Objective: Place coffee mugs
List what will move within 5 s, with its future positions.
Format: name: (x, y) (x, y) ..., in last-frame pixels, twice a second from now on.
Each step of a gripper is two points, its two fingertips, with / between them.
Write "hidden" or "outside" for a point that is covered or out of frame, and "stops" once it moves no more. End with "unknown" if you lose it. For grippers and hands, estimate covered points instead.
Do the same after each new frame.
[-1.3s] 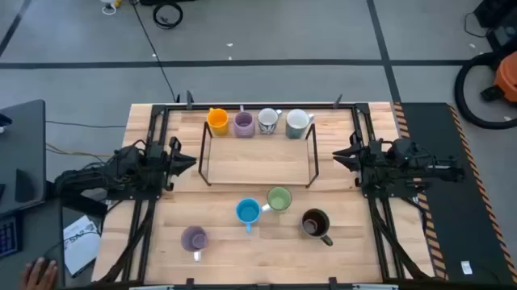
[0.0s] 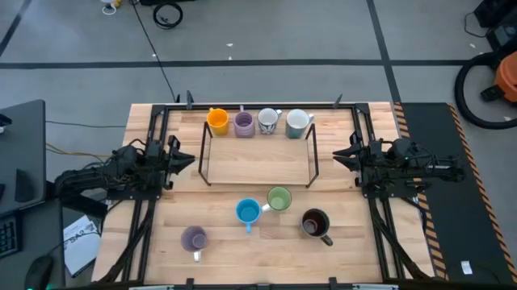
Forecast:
robot's left gripper: (195, 157)/(195, 158) (191, 153)/(191, 155) (184, 134)/(184, 136) (181, 127)/(182, 128) (188, 119)/(189, 121) (190, 123)/(191, 125) (191, 124)/(191, 126) (188, 121)/(191, 126) (188, 121)/(191, 126) stops
robot's right gripper: (333, 156)/(332, 153) (351, 141)/(351, 137) (337, 119)/(339, 116) (319, 112)/(322, 109) (313, 110)/(317, 105) (309, 103)/(312, 98) (306, 108)/(310, 101) (306, 108)/(310, 99) (307, 108)/(311, 100) (299, 112)/(303, 104) (298, 112)/(301, 104)

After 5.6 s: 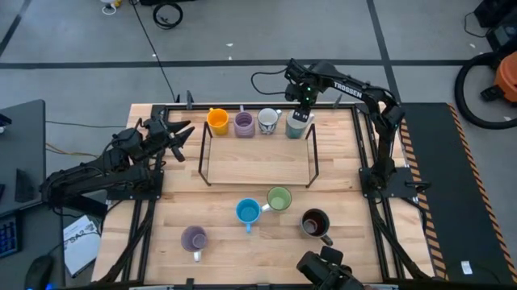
pale teal mug with white interior: (298, 123) (298, 123) (298, 123) (298, 123) (298, 124) (298, 123) (299, 119) (295, 124) (292, 132) (293, 145) (293, 147)
robot's right gripper: (300, 114)/(303, 107) (301, 116)/(304, 109) (299, 119)/(302, 111) (300, 117)/(301, 113) (300, 115)/(301, 114) (301, 113)/(301, 112) (301, 106)/(301, 105) (301, 106)/(301, 105) (293, 121)/(294, 119) (293, 134)/(293, 133) (293, 137)/(293, 135)

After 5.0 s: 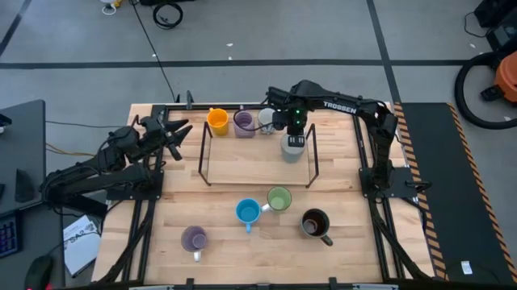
robot's left gripper: (190, 120)/(193, 125) (190, 121)/(193, 126) (190, 121)/(193, 126) (191, 121)/(194, 126) (193, 118)/(196, 123) (199, 116)/(202, 122) (199, 116)/(202, 121) (203, 118)/(206, 124) (210, 120)/(212, 126) (222, 116)/(224, 122) (234, 117)/(236, 122)
robot's right gripper: (293, 137)/(293, 135) (292, 135)/(292, 133) (293, 135)/(293, 132) (293, 134)/(293, 129) (291, 129)/(292, 122) (288, 128)/(289, 120) (284, 160)/(284, 151) (298, 191)/(296, 182) (296, 184)/(295, 175) (288, 177)/(287, 167) (289, 178)/(289, 169)

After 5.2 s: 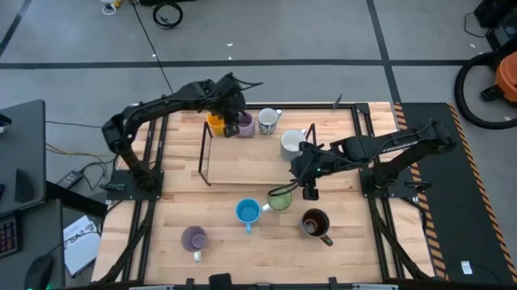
yellow mug: (217, 122) (217, 122) (217, 122) (217, 122) (217, 122) (217, 122) (218, 123) (218, 123) (218, 118) (217, 111) (217, 100)
robot's left gripper: (239, 116)/(240, 121) (243, 120)/(244, 125) (232, 119)/(233, 124) (225, 117)/(227, 122) (224, 117)/(227, 122) (225, 122)/(227, 127) (220, 127)/(223, 132) (222, 127)/(223, 130) (222, 128)/(222, 129) (222, 117)/(223, 118) (223, 104)/(223, 104)

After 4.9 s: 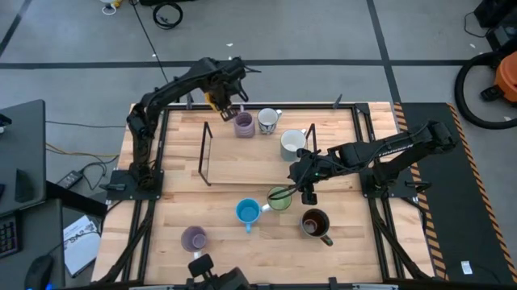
yellow mug: (216, 99) (222, 102) (225, 130) (225, 135) stops
robot's left gripper: (223, 105)/(223, 106) (222, 108)/(223, 109) (224, 134)/(224, 135) (224, 147)/(224, 147) stops

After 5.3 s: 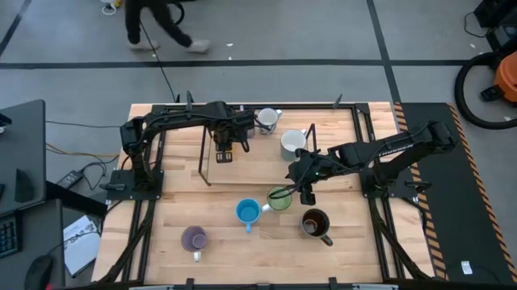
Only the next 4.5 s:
robot's left gripper: (225, 144)/(225, 148) (223, 143)/(224, 150) (233, 128)/(234, 135) (243, 116)/(245, 124) (234, 126)/(235, 134) (229, 142)/(230, 150) (229, 146)/(231, 154) (233, 150)/(234, 158) (229, 146)/(230, 155) (224, 145)/(225, 153)
robot's right gripper: (287, 187)/(286, 178) (286, 187)/(286, 178) (286, 187)/(285, 178) (286, 187)/(286, 179) (279, 181)/(278, 172) (277, 172)/(277, 163) (275, 162)/(274, 153) (272, 155)/(272, 146) (257, 145)/(257, 136) (253, 129)/(254, 123)

